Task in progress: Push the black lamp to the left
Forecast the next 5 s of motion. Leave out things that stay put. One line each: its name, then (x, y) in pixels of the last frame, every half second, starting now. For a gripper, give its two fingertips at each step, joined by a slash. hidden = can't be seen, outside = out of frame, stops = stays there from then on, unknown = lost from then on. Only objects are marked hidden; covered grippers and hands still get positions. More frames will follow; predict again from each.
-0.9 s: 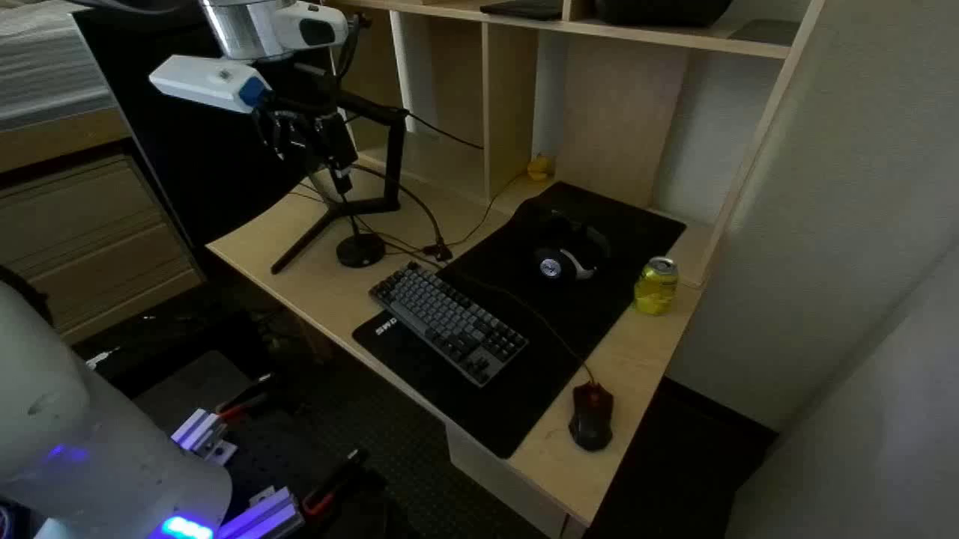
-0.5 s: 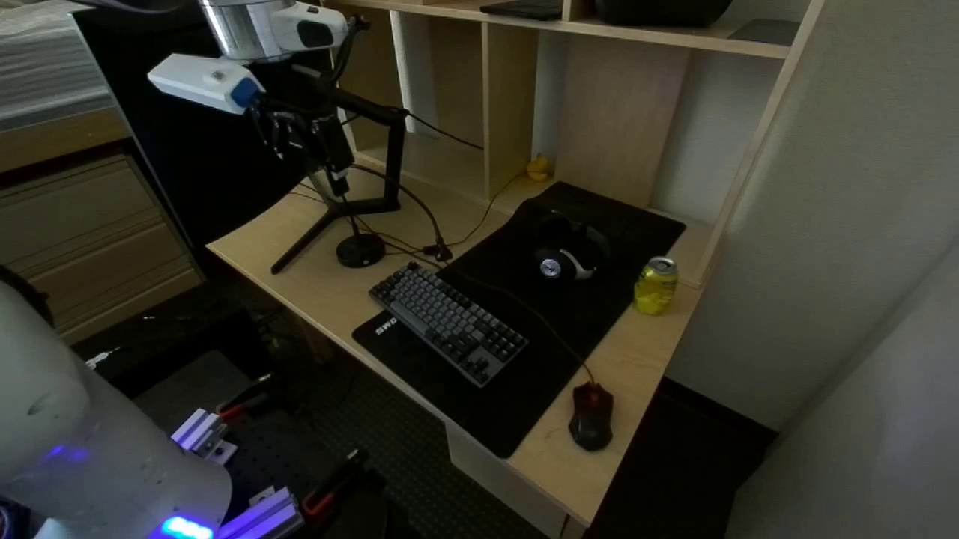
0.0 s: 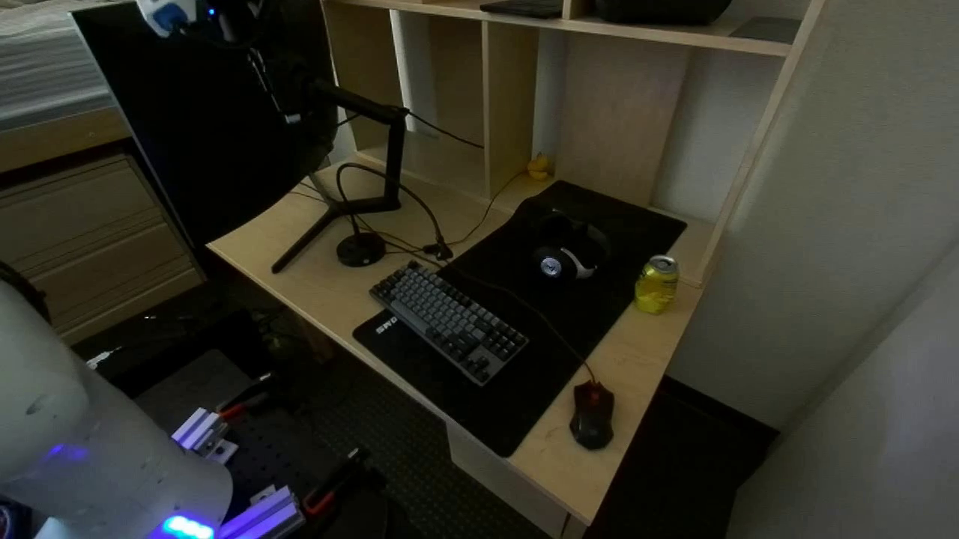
black gooseneck lamp: (384, 223) (384, 223) (384, 223) (384, 223) (384, 223) (384, 223) (384, 223) (384, 224) (379, 225) (355, 236) (349, 240)
gripper: (299, 137)/(281, 114) (318, 139)/(311, 117) (404, 214)/(408, 188) (405, 226)/(419, 204) (422, 235)/(446, 221) (415, 244)/(439, 229) (415, 252)/(439, 237) (425, 260)/(439, 253) (419, 256)/(430, 253) (340, 215)/(353, 218) (342, 192)/(354, 195)

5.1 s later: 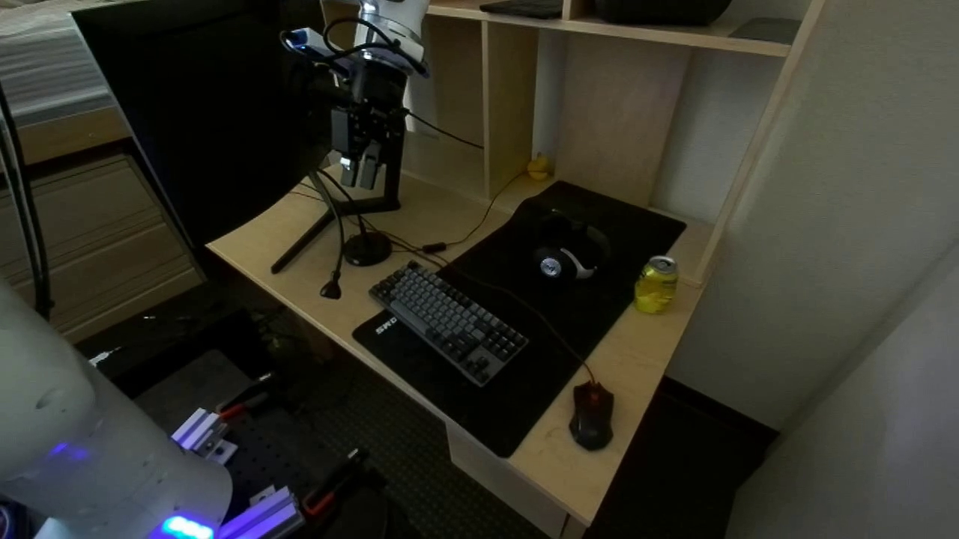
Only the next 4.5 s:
black gooseneck lamp: (349, 240) (349, 240) (349, 240) (349, 239) (340, 237) (332, 234) stops
gripper: (348, 187)/(364, 189) (320, 179)/(350, 183) (297, 190)/(337, 189) (308, 233)/(345, 240) (276, 211)/(296, 227) (250, 167)/(254, 174) (261, 165)/(286, 194) (310, 189)/(349, 209) (295, 185)/(331, 208) unknown

